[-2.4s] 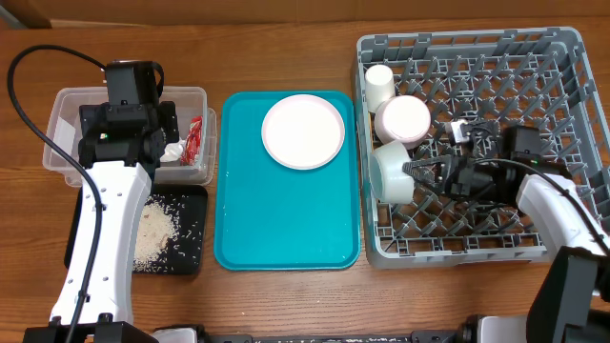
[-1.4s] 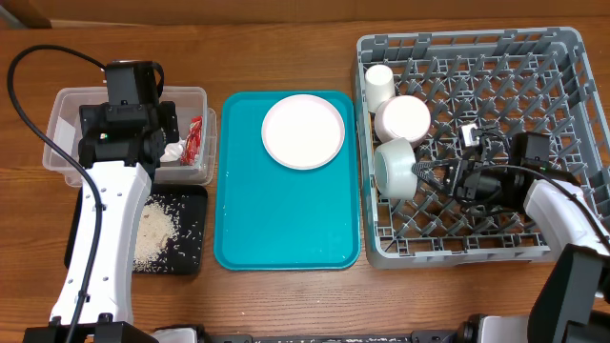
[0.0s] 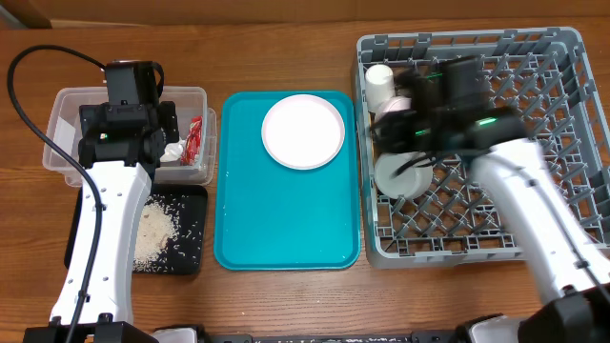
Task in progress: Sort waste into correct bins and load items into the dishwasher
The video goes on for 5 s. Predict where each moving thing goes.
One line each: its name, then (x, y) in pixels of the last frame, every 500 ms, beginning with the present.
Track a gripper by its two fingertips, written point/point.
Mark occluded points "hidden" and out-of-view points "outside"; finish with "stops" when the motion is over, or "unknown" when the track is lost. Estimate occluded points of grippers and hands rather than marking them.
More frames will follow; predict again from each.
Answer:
pale pink plate: (303, 131) (303, 131) (303, 131) (303, 131) (304, 131) (309, 134) (308, 131) (296, 120) (368, 117) (453, 116) (464, 120)
robot's right gripper: (363, 137)/(373, 135) (271, 161)/(287, 148) (268, 160)/(279, 150) (279, 163)/(286, 157) (283, 164)/(287, 162) (288, 170)/(291, 167) (282, 173)/(283, 173) (274, 139)/(274, 139) (430, 94)/(430, 94) (472, 103)/(472, 103) (469, 106)/(469, 106)

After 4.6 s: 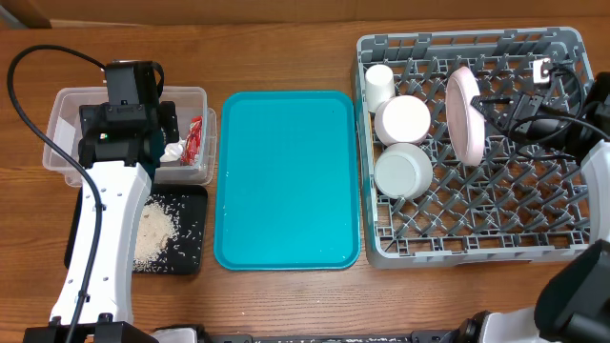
pale pink plate: (464, 116) (464, 121) (455, 125) stops
robot's right gripper: (471, 103)/(471, 103) (470, 106)/(470, 106) (469, 104)/(473, 109) (468, 98)/(480, 103) (419, 90)/(440, 90) (400, 104)/(449, 100) (400, 104)/(450, 100) (450, 83)/(516, 78) (492, 161)/(562, 159) (467, 185)/(525, 183) (453, 189)/(503, 189)

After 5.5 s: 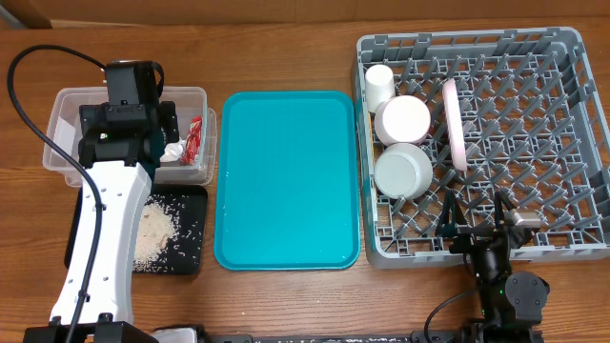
robot's left gripper: (98, 121)/(155, 118) (98, 121)/(155, 118) (98, 121)/(155, 118) (90, 112)/(157, 106) (56, 162)/(135, 149) (123, 182)/(190, 181) (157, 180)/(217, 190) (161, 196)/(212, 195) (154, 207)/(201, 197) stops

